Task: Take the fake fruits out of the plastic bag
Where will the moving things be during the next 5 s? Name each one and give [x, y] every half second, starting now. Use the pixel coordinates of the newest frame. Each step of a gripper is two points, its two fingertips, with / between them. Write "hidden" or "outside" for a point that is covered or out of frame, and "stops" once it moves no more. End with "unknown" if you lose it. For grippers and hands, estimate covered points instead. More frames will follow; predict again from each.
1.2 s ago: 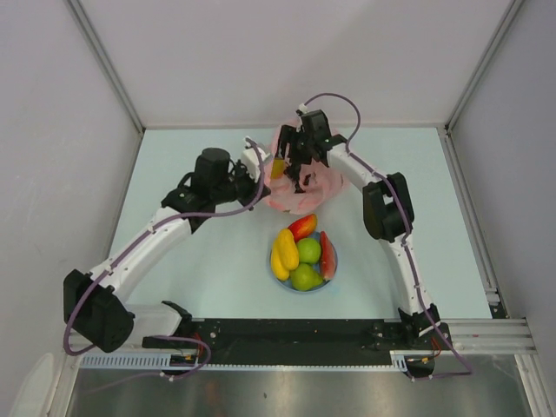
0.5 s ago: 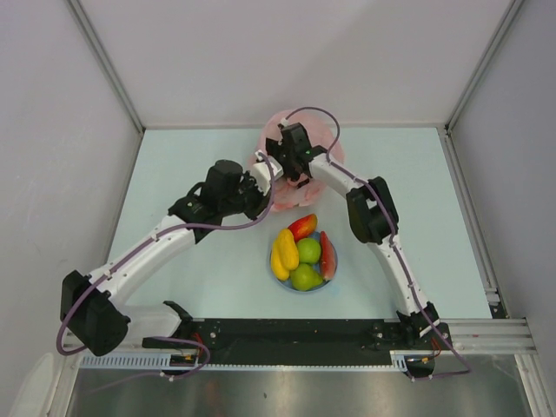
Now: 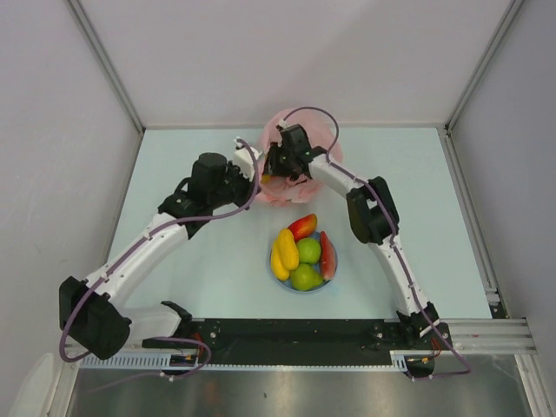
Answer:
pink plastic bag: [300, 158] [292, 159] [293, 158] [293, 158] [293, 158] [293, 158] [293, 158] [292, 160] [293, 163] stops
yellow starfruit: [268, 175] [282, 150] [300, 223] [309, 251] [312, 263] [314, 266] stops
robot's left gripper: [260, 188]/[260, 188] [247, 167]/[247, 167] [246, 173]/[246, 173] [246, 172]/[246, 172] [246, 171]/[246, 171] [245, 173]/[245, 173] [245, 175]/[245, 175] [248, 185]/[248, 185] [250, 189]/[250, 189] [248, 194]/[248, 194] [245, 192]/[245, 192]
robot's right gripper: [264, 172]/[271, 173] [285, 161]/[291, 159] [307, 231]/[312, 227] [316, 259]/[320, 252] [320, 269]/[322, 261] [316, 271]/[321, 255] [316, 269]/[322, 251] [288, 177]/[295, 168] [279, 181]/[284, 176] [278, 169]/[285, 163] [281, 166]/[281, 166]

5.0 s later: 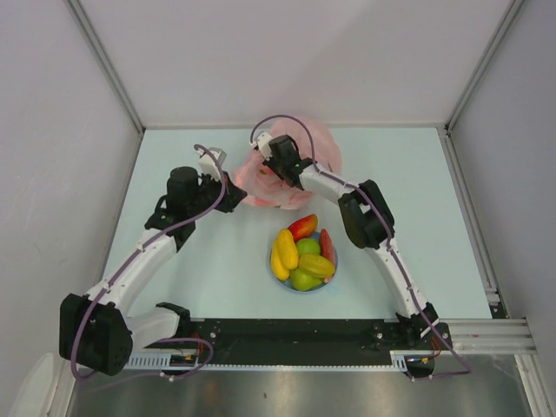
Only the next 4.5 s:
pink plastic bag: [290, 165] [291, 171] [291, 169] [292, 166] [293, 164] [291, 163] [291, 163] [288, 163] [239, 176] [220, 183]
dark grape bunch: [282, 173] [275, 168] [279, 193] [294, 210] [308, 227] [305, 238] [302, 241] stops
robot's left gripper: [245, 192]/[245, 192] [243, 188]/[243, 188] [243, 186]/[243, 186] [243, 185]/[243, 185] [241, 183]/[241, 183] [237, 185]/[237, 185] [236, 185]/[236, 185] [233, 176]/[233, 176] [167, 150]/[167, 150] [151, 151]/[184, 153]
robot's right gripper: [281, 166]/[281, 166] [268, 150]/[268, 150] [269, 183]/[269, 183] [297, 223]/[297, 223] [299, 223]/[299, 223] [289, 232]/[289, 232] [285, 238]/[287, 229] [281, 219]/[290, 199] [303, 169]/[328, 152] [323, 168]/[352, 156]

